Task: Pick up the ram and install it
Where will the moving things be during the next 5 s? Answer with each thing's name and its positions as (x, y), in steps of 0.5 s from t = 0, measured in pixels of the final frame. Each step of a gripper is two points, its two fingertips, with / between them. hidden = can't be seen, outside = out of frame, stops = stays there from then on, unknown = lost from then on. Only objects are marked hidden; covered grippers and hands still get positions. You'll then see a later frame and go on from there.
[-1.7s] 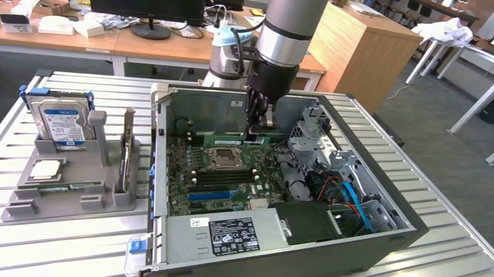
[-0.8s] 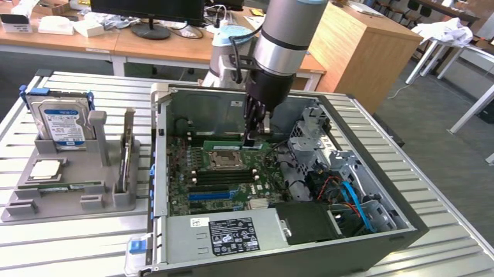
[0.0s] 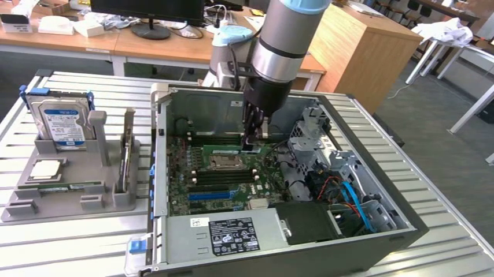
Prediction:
green RAM stick: (234, 151) (233, 153) (232, 155) (232, 156) (232, 157) (232, 157) (232, 158) (231, 158) (231, 160) stops
gripper: (246, 149)/(246, 149) (245, 151)/(245, 152) (244, 153)/(244, 154) (244, 155)/(244, 155) (244, 155)/(244, 156) (244, 155)/(244, 156) (244, 155)/(244, 156) (243, 156)/(243, 157) (243, 158)/(243, 159) stops

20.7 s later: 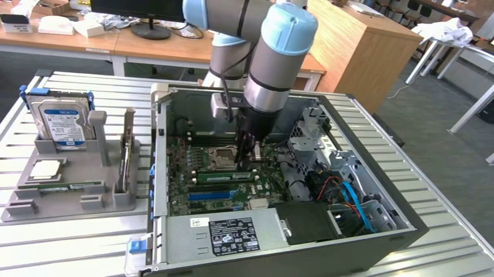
gripper: (238, 164)/(240, 171) (240, 159)/(242, 166) (241, 154)/(243, 162) (242, 150)/(245, 157) (244, 146)/(246, 153) (245, 141)/(247, 149) (246, 137)/(248, 144) (248, 132)/(250, 140) stops

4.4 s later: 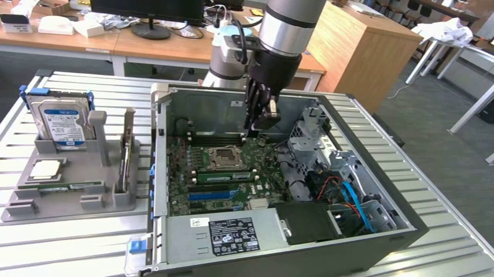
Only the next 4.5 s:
gripper: (248, 129)/(251, 137) (248, 129)/(251, 137) (248, 129)/(251, 137) (248, 129)/(251, 137) (249, 131)/(250, 135) (249, 133)/(249, 133) (249, 133)/(250, 133) (251, 133)/(251, 133) (256, 133)/(256, 133) (263, 133)/(263, 133)

